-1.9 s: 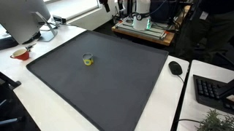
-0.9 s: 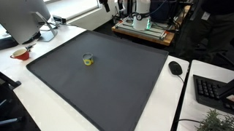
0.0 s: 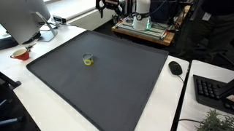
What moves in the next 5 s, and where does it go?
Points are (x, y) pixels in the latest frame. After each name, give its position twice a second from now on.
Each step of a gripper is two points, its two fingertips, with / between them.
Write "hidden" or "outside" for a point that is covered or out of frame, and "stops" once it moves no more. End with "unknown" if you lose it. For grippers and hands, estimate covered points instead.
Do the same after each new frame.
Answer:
gripper: (102, 17)/(116, 21) (101, 21)/(115, 25) (102, 21)/(115, 25) (104, 27)/(115, 27) (102, 33)/(113, 32) (96, 39)/(107, 38) (97, 41)/(108, 41) (95, 43)/(107, 43) (85, 44)/(98, 47) (87, 50)/(100, 54) (91, 53)/(103, 57)

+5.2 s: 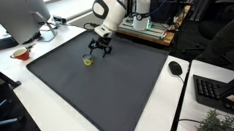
grey and yellow cup: (88, 59) (88, 59) (88, 59) (88, 59) (88, 58) (88, 56) (89, 54) stops
gripper: (91, 53)/(102, 57) (90, 52)/(101, 56) (89, 53)/(96, 56) (91, 55)/(93, 56) (91, 56)/(93, 56) (92, 52)/(94, 53) (93, 50)/(94, 50) stops

